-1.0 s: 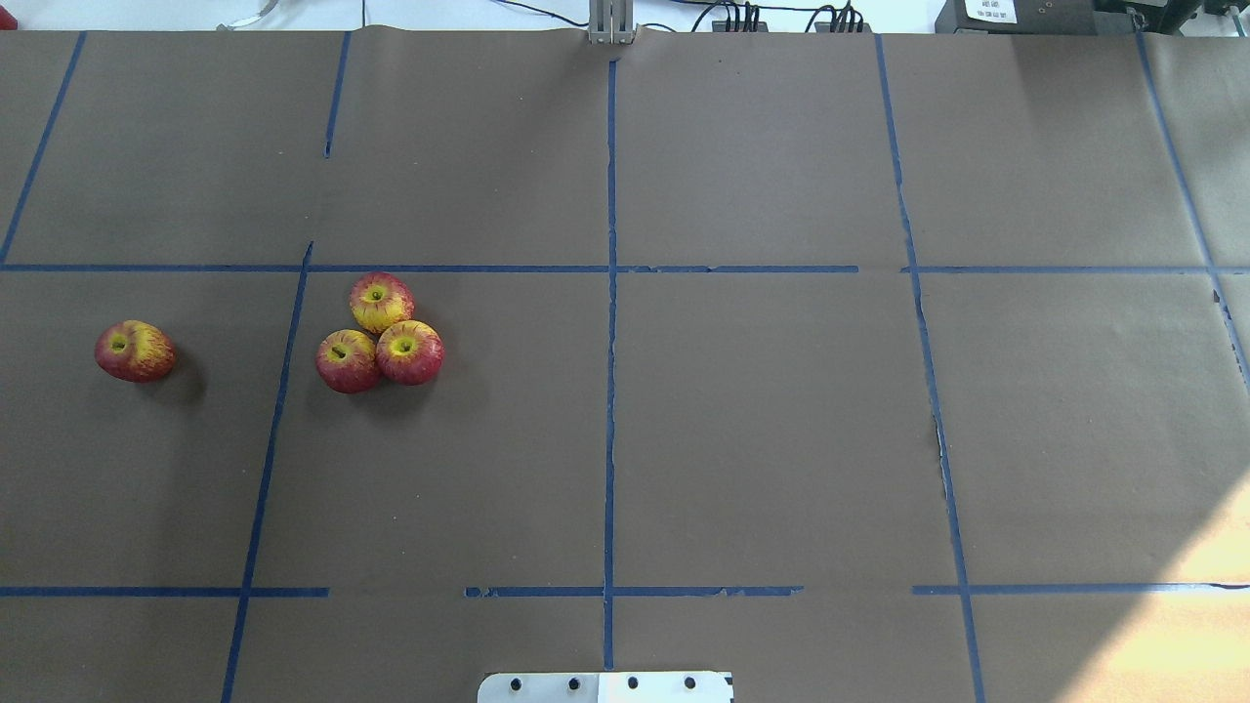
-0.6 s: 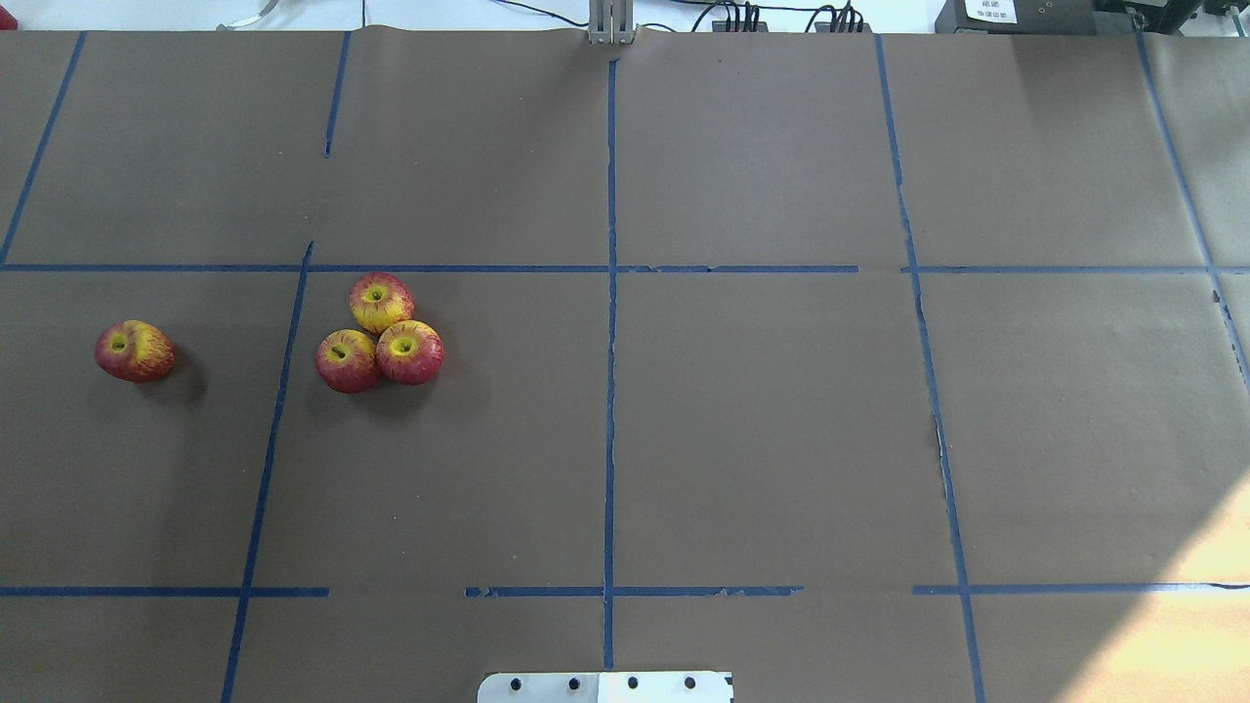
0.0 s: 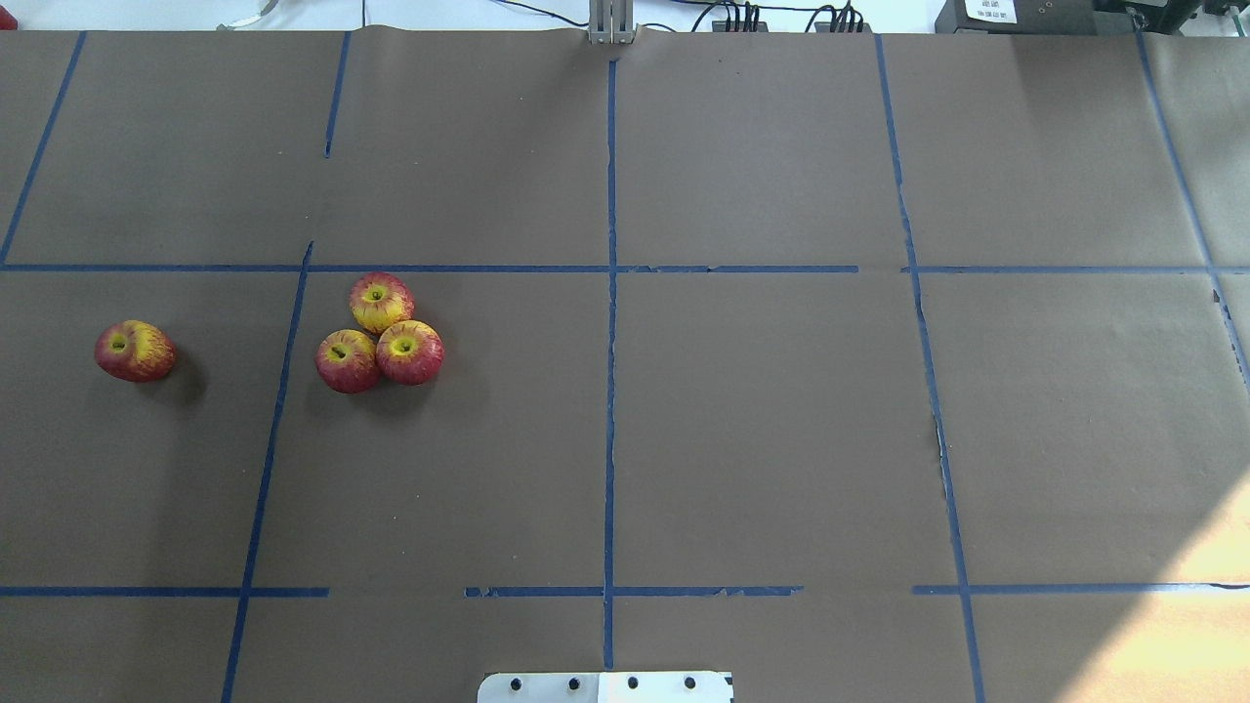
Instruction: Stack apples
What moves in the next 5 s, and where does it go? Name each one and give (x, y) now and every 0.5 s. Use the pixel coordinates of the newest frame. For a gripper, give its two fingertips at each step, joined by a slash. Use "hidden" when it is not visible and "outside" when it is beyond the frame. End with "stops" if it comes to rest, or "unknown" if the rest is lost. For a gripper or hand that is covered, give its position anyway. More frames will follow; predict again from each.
red-yellow apple: (135, 351) (135, 351) (135, 351) (135, 351) (135, 351) (135, 351) (135, 351) (135, 351) (142, 346) (191, 331) (303, 321)
robot's left gripper: outside outside outside (8, 329)/(81, 319) (57, 331)/(128, 320) (77, 337)/(148, 326) (90, 346)/(160, 336) (96, 356)/(166, 347) (111, 357)/(175, 349) (152, 329)/(205, 321) (282, 318)/(338, 300)

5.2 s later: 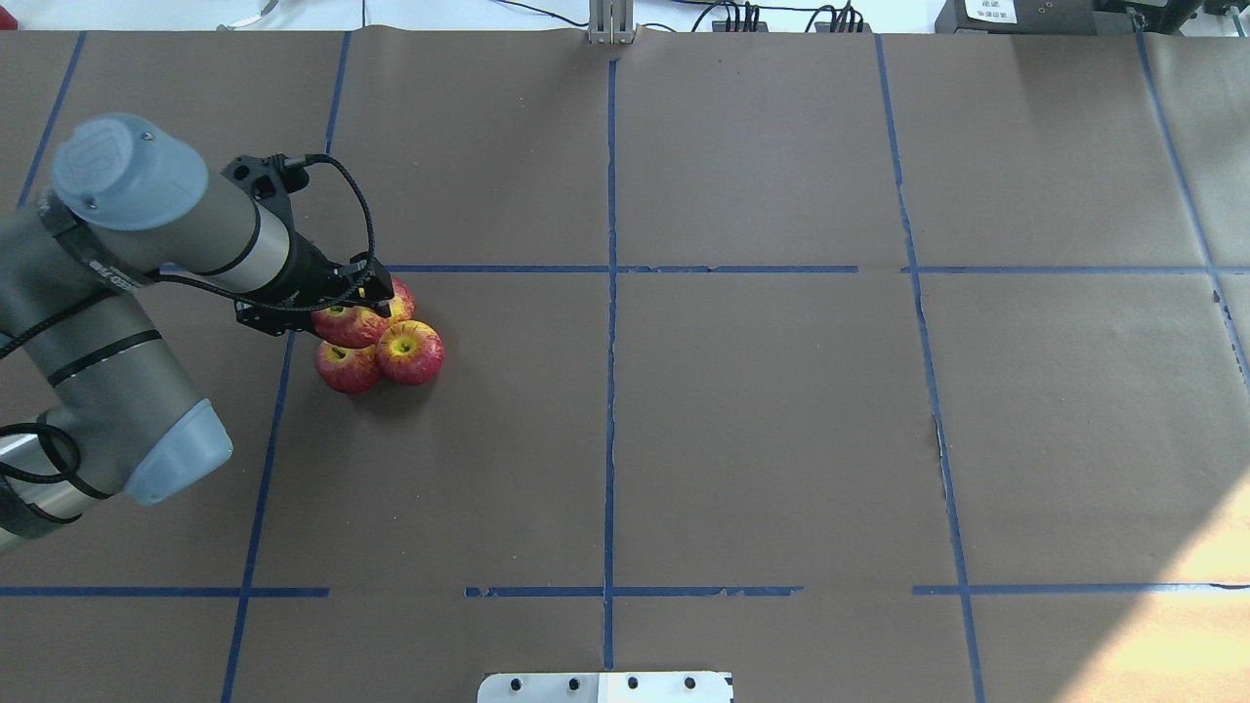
robot's left gripper: (322, 327)/(379, 310) (342, 333)/(398, 318) (340, 332)/(396, 317) (331, 332)/(402, 314) (314, 310)/(388, 292) (162, 233)/(245, 230) outside outside outside outside outside

